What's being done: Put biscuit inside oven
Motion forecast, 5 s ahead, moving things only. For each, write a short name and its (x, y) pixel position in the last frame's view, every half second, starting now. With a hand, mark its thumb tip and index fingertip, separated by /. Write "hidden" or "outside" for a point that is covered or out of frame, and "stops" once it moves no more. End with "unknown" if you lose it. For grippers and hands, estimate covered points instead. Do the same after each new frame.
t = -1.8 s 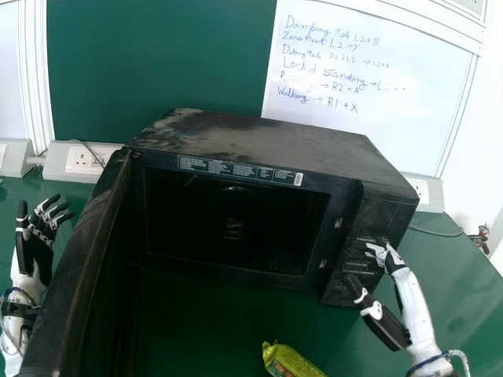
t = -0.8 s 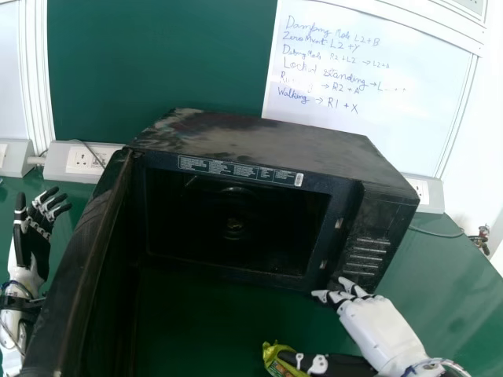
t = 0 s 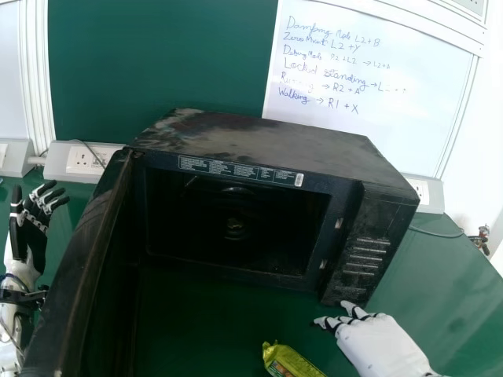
left robot hand: (17, 186)/(56, 182) (17, 183)/(56, 179) (17, 183)/(56, 179) (16, 183)/(55, 178) (14, 181)/(53, 176) (13, 180)/(53, 175) (13, 179)/(53, 174) stops
right robot hand: (289, 375)/(310, 324) (299, 375)/(318, 345) (291, 375)/(314, 351) (287, 375)/(313, 357) (282, 375)/(309, 361) (278, 375)/(304, 360) (276, 375)/(301, 359) (273, 375)/(298, 357) (273, 375)/(297, 356) (272, 374)/(296, 355) (271, 371)/(295, 352)

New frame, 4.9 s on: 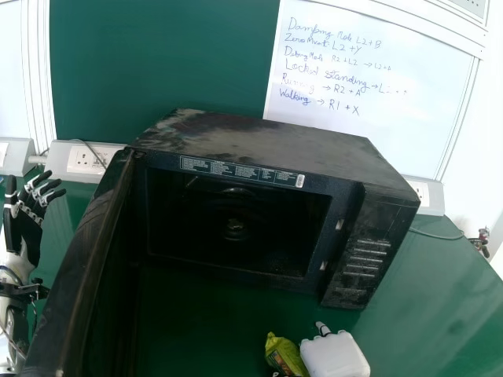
yellow-green biscuit packet: (292, 368) (289, 362) (286, 351) (284, 332) (281, 315) (272, 300) (261, 288) (253, 276) (245, 265) (239, 256) (234, 248)
right robot hand: (272, 373)/(296, 353) (268, 364)/(293, 345) (264, 350)/(290, 330) (261, 327)/(288, 305) (257, 304)/(286, 285) (252, 287)/(280, 269) (243, 276)/(270, 255) (236, 265)/(262, 246) (229, 254)/(254, 237) (224, 244)/(248, 229) (220, 236)/(244, 221)

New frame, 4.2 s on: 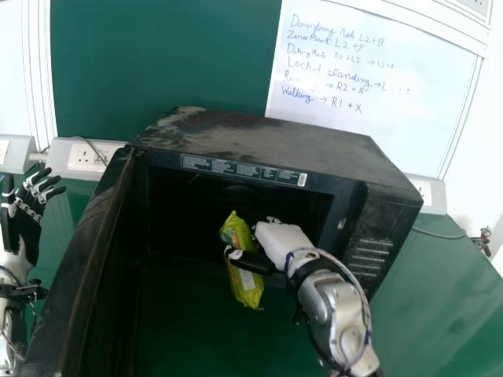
yellow-green biscuit packet: (242, 261) (237, 253) (232, 244) (231, 234) (232, 220) (231, 211) (230, 211) (229, 209) (230, 210) (223, 215) (202, 216)
right robot hand: (226, 250)/(251, 233) (222, 241)/(246, 225) (219, 232)/(242, 218) (219, 221)/(242, 208) (220, 206)/(245, 195) (220, 195)/(245, 187) (221, 194)/(246, 188) (220, 192)/(246, 188) (221, 193)/(247, 188) (216, 199)/(244, 187) (210, 204)/(244, 186)

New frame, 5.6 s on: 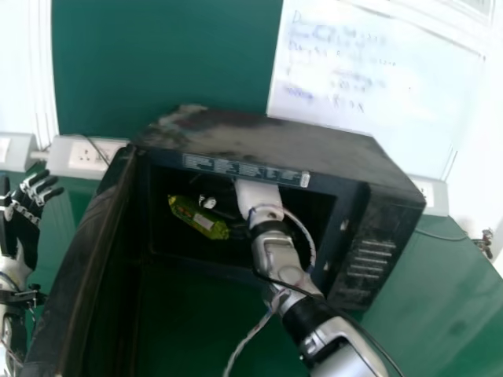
black microwave oven door: (93, 291) (93, 291) (93, 291) (93, 291) (93, 291) (93, 291) (108, 291) (174, 289) (201, 275) (229, 260) (242, 252)
left robot hand: (5, 176)/(49, 171) (5, 175)/(48, 170) (4, 175)/(48, 170) (7, 174)/(51, 171) (9, 187)/(52, 182) (22, 197)/(62, 190) (50, 213)/(94, 211) (74, 224)/(119, 225) (92, 227)/(137, 229) (111, 230)/(155, 233) (128, 228)/(170, 232)
right robot hand: (196, 196)/(232, 181) (194, 212)/(228, 195) (194, 238)/(219, 220) (200, 242)/(225, 227) (232, 243)/(256, 235) (281, 241)/(304, 235) (338, 226)/(364, 219) (341, 224)/(368, 214) (343, 223)/(370, 213) (345, 223)/(371, 213) (375, 217)/(387, 213)

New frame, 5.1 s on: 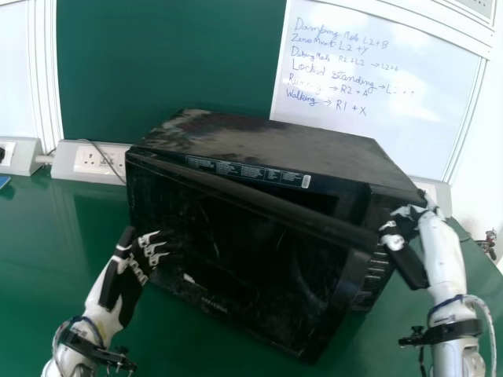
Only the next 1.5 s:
black microwave oven door: (244, 251) (241, 243) (238, 235) (236, 229)
left robot hand: (131, 228)/(173, 232) (138, 221)/(179, 226) (145, 214)/(186, 220) (151, 209)/(191, 215)
right robot hand: (383, 215)/(391, 214) (402, 233)/(404, 237) (421, 252)/(418, 260) (437, 266)/(429, 279)

